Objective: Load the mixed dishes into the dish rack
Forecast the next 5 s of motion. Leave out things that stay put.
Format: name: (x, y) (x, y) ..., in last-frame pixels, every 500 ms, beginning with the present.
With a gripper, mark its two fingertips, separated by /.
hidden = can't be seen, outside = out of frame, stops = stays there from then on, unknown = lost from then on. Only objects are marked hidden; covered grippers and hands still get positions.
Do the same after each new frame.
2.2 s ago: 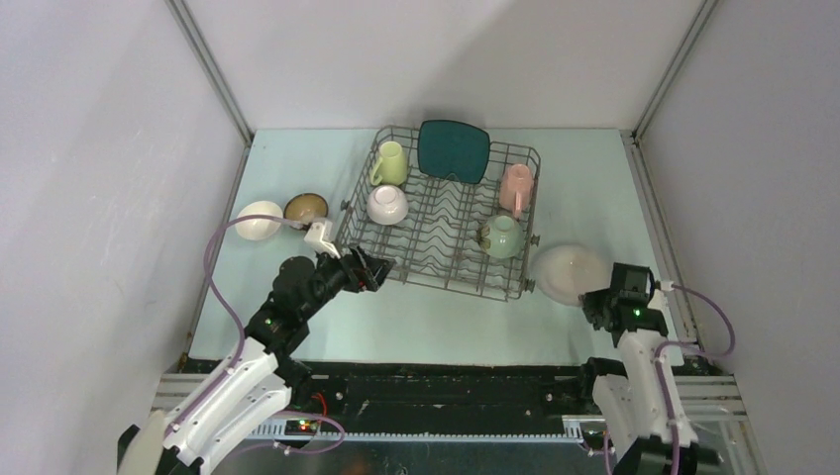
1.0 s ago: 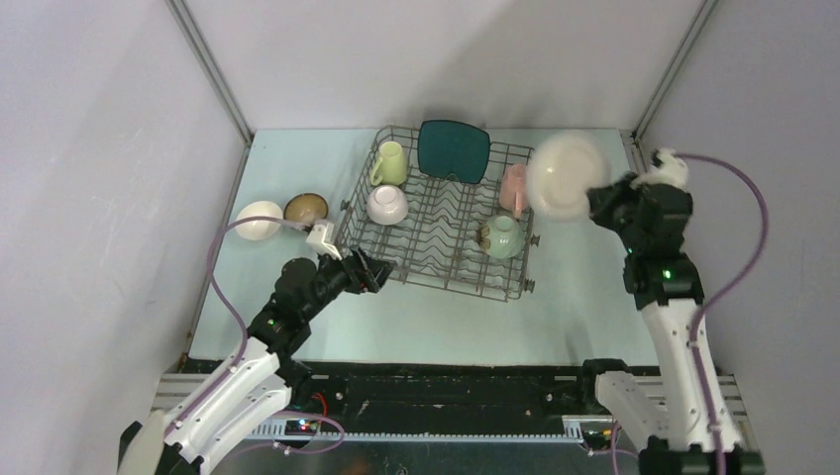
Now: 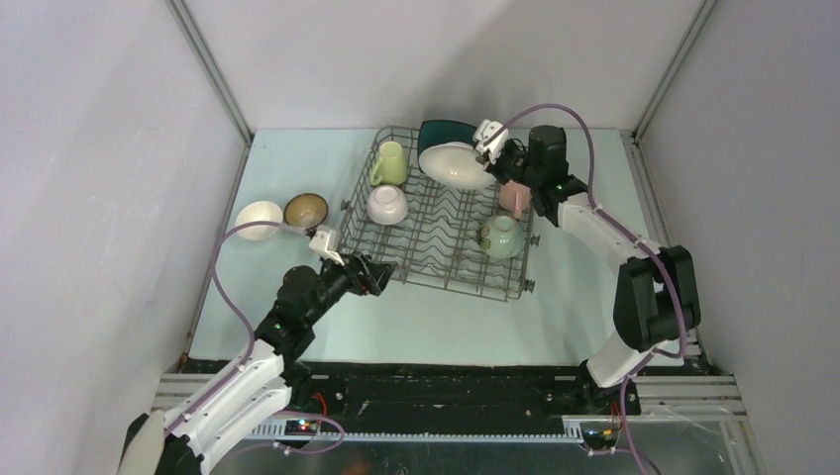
white plate: (458, 165) (450, 175) stops
robot's left gripper: (371, 256)/(395, 262) (368, 256)/(393, 261) (367, 257)/(393, 261) (367, 257)/(393, 262) (366, 259)/(392, 263) (362, 256)/(389, 259) (298, 233)/(323, 211) (280, 252)/(293, 219) (297, 248)/(306, 219) (307, 236)/(309, 228) (302, 226)/(302, 226)
robot's right gripper: (480, 155)/(480, 154) (471, 163)/(471, 163) (459, 164)/(464, 154) (457, 160)/(469, 143) (450, 165)/(467, 139) (442, 169)/(463, 138) (451, 171)/(487, 162) (494, 219)/(528, 218) (495, 237)/(529, 236) stops

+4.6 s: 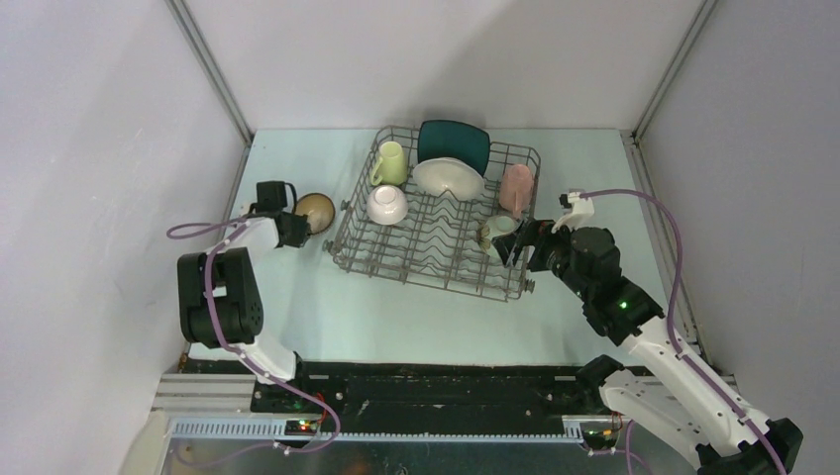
brown patterned bowl: (312, 213) (304, 201) (317, 199) (386, 222) (421, 229) (432, 231) (438, 235) (445, 241) (462, 242) (478, 244) (477, 238)
robot's left gripper: (308, 233)/(308, 233) (295, 219)/(295, 219) (311, 219)/(311, 219) (388, 239)/(388, 239) (411, 241)/(411, 241) (423, 240)/(423, 240) (428, 245)/(428, 245) (430, 251)/(430, 250) (425, 257)/(433, 247) (389, 244)/(408, 234) (346, 245)/(375, 241)
robot's right gripper: (494, 239)/(528, 237) (499, 239)/(533, 236) (491, 242)/(522, 236) (457, 272)/(481, 253) (450, 273)/(475, 255) (439, 261)/(462, 245) (432, 260)/(455, 243) (438, 256)/(457, 245) (449, 256)/(472, 248) (468, 255)/(492, 250) (465, 248)/(491, 241)

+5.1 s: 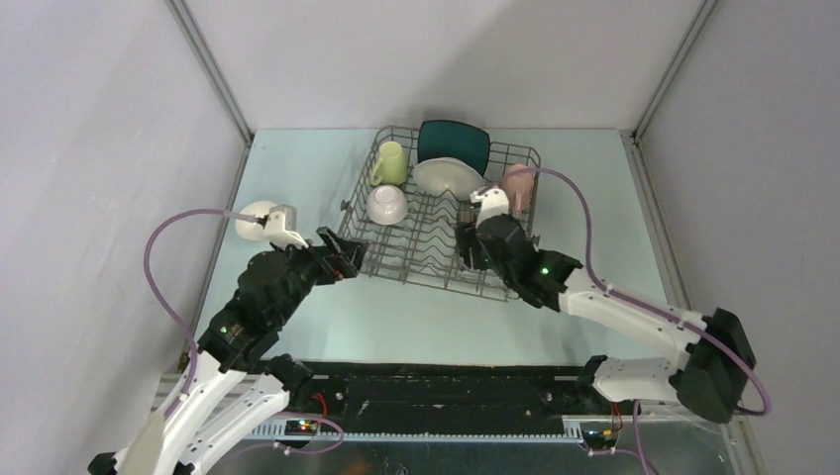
white plate: (448, 180) (448, 180) (448, 180) (448, 180) (449, 187) (446, 197) (444, 206) stops
brown patterned bowl: (475, 236) (457, 251) (461, 260) (478, 262) (477, 266) (470, 264) (463, 262) stops
white bowl: (259, 220) (259, 220) (259, 220) (259, 220) (259, 220) (259, 220) (259, 220) (259, 220) (258, 221) (259, 227) (290, 214)
robot's left gripper: (334, 247)/(366, 241) (318, 253)/(351, 243) (324, 255)/(357, 246) (326, 255)/(358, 246) (326, 257)/(359, 247) (329, 256)/(362, 247) (293, 258)/(318, 233) (280, 262)/(289, 228) (259, 269)/(258, 236) (257, 252)/(257, 252) (288, 227)/(288, 227)
robot's right gripper: (459, 247)/(486, 238) (451, 247)/(474, 231) (456, 259)/(475, 241) (467, 263)/(486, 245) (457, 267)/(487, 245) (447, 252)/(481, 237) (455, 243)/(492, 228) (461, 252)/(496, 237) stops

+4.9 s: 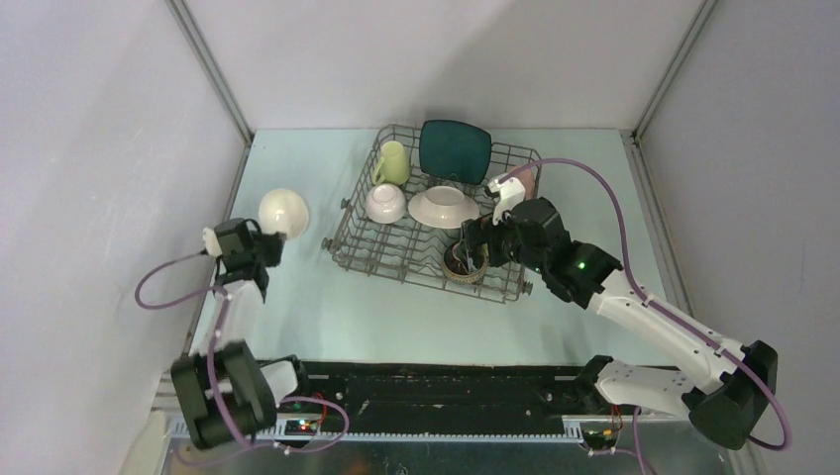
white bowl: (284, 214) (346, 214) (401, 252) (407, 259) (402, 256) (409, 247) (408, 225) (404, 220) (391, 231) (390, 238) (394, 239)
robot's left gripper: (282, 235)/(282, 235) (335, 223)/(335, 223) (390, 251)/(390, 251) (396, 257)/(396, 257) (392, 254)/(392, 254) (377, 250)/(390, 248) (332, 256)/(354, 247) (314, 255)/(338, 245) (312, 256)/(337, 246) (317, 256)/(341, 246) (321, 256)/(345, 247)
robot's right gripper: (456, 250)/(490, 234) (458, 254)/(489, 233) (440, 277)/(464, 248) (408, 273)/(432, 252) (404, 265)/(420, 256) (410, 260)/(433, 247) (413, 242)/(426, 216) (415, 234)/(407, 206) (404, 231)/(388, 212) (413, 241)/(388, 220) (418, 243)/(393, 218)

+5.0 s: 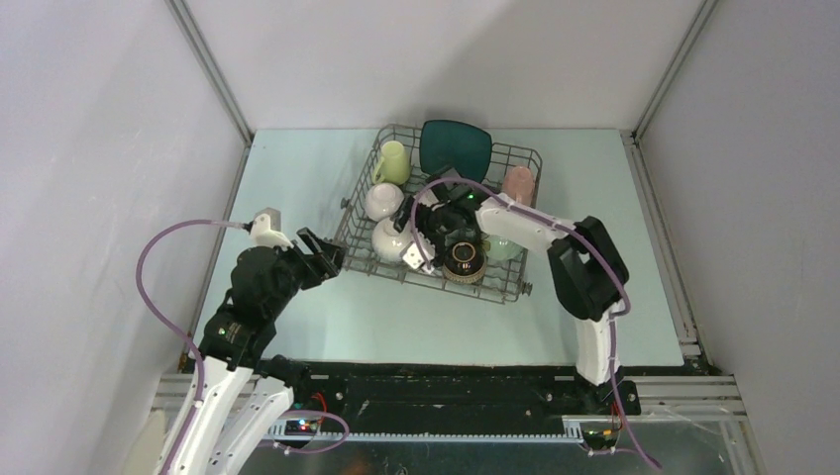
white plate: (444, 206) (444, 206) (444, 206) (444, 206) (444, 206) hidden (449, 180) stops
robot's left gripper: (321, 256)/(345, 247) (327, 257)/(350, 248) (340, 255)/(362, 243) (350, 260)/(368, 245) (353, 258)/(356, 256) (351, 256)/(353, 253) (351, 255)/(353, 253) (350, 255)/(352, 253) (347, 253)/(347, 253) (346, 254)/(349, 251) (341, 255)/(349, 247)
robot's right gripper: (418, 243)/(393, 220) (414, 226)/(414, 186) (427, 228)/(436, 192) (439, 239)/(447, 205) (444, 221)/(454, 188) (451, 178)/(468, 147) (455, 161)/(479, 135) (452, 165)/(475, 138) (448, 178)/(469, 149) stops

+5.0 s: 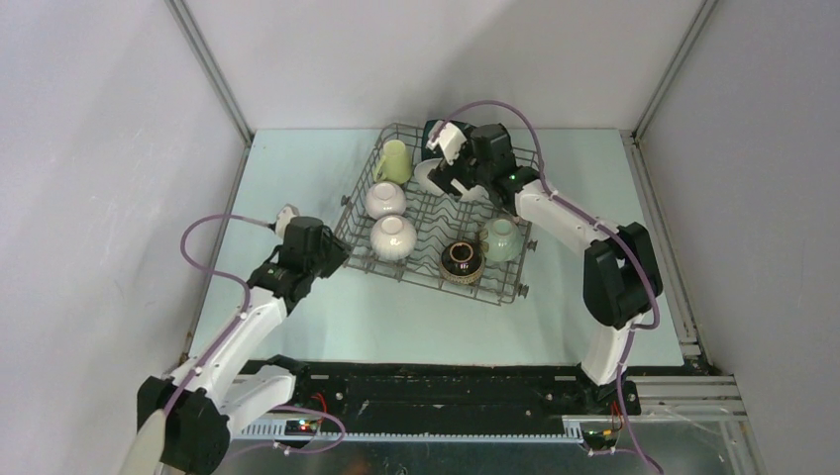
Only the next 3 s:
robot's left gripper: (341, 255)/(348, 247) (306, 239)/(329, 221) (271, 249)/(301, 226) (263, 266)/(297, 248) (245, 264)/(278, 244) (252, 253)/(285, 238) (268, 232)/(303, 223)
robot's right gripper: (444, 182)/(465, 151) (474, 163)/(507, 142) (531, 203)/(572, 204) (563, 236)/(601, 250) (584, 258)/(618, 272) (556, 232)/(593, 236) (563, 227)/(600, 232)

